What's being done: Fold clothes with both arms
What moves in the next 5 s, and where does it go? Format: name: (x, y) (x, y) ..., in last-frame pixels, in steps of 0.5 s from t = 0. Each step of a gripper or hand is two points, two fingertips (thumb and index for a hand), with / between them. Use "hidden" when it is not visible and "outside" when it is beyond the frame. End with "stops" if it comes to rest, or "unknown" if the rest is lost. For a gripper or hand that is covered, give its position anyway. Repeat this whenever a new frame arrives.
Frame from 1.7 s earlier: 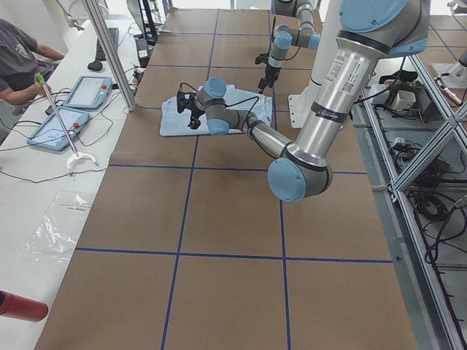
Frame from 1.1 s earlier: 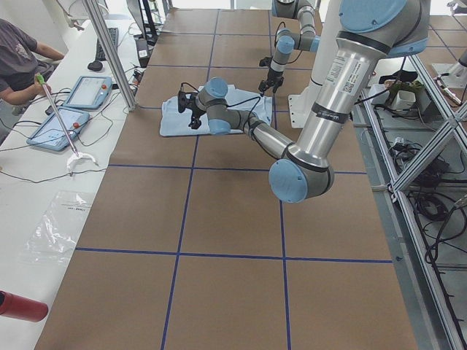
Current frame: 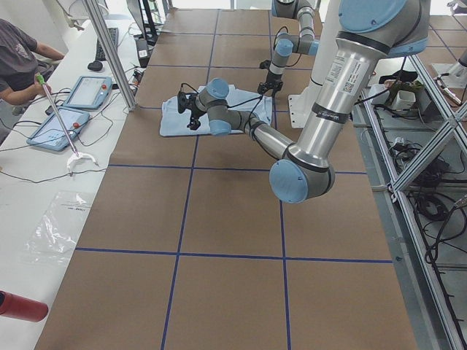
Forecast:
robot's left gripper: (189, 126)/(188, 109) (188, 127)/(188, 110) (189, 128)/(188, 110) (189, 127)/(188, 109) (197, 125)/(195, 107) (242, 121)/(237, 104) (274, 126)/(266, 111) (278, 131)/(270, 117) (277, 131)/(270, 119) (273, 121)/(273, 121) (275, 106)/(275, 106)
robot's right gripper: (261, 99)/(272, 97) (263, 100)/(271, 99) (264, 100)/(269, 99) (267, 100)/(267, 100) (267, 97)/(268, 97) (271, 94)/(271, 94) (273, 94)/(273, 94) (273, 94)/(274, 94) (273, 94)/(273, 94) (273, 93)/(273, 93) (275, 85)/(275, 85)

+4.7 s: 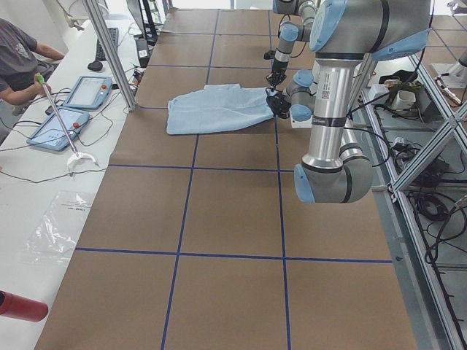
light blue shirt: (220, 110) (223, 108) (222, 108) (216, 109) (211, 110) stops
robot's left gripper: (274, 116)/(274, 116) (277, 98)/(277, 97) (260, 89)/(260, 88) (232, 95)/(232, 95) (202, 103)/(202, 103) (188, 111)/(188, 111) (180, 120)/(180, 119) (176, 126)/(174, 111) (177, 135)/(180, 119) (172, 168)/(182, 152) (177, 190)/(191, 172)
robot's right gripper: (273, 92)/(273, 92) (275, 78)/(275, 78) (257, 71)/(257, 71) (231, 75)/(232, 75) (203, 83)/(203, 83) (188, 89)/(188, 89) (184, 92)/(187, 92) (179, 82)/(190, 78) (187, 56)/(195, 51) (202, 28)/(205, 22) (218, 16)/(218, 10)

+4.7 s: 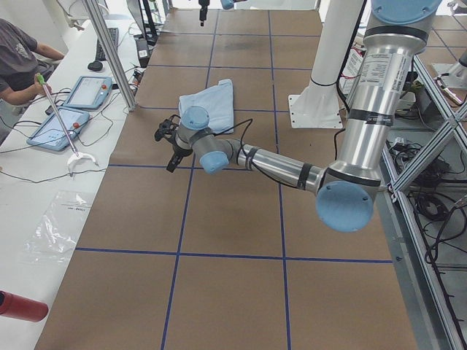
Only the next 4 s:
hand on the left: (43, 82)/(50, 90) (42, 80)/(50, 87) (43, 79)/(52, 86) (43, 78)/(54, 86) (44, 77)/(56, 85) (50, 76)/(56, 83) (50, 77)/(55, 84) stops
robot's left gripper: (172, 182)/(185, 166) (181, 190)/(195, 171) (183, 200)/(196, 181) (187, 205)/(198, 184) (188, 202)/(199, 181) (185, 197)/(196, 176) (185, 190)/(197, 170) (185, 187)/(197, 167) (187, 184)/(199, 164)
robot's right gripper: (210, 21)/(212, 15) (219, 12)/(219, 6) (220, 9)/(220, 3) (221, 8)/(221, 2) (222, 6)/(222, 1) (220, 6)/(219, 1) stops

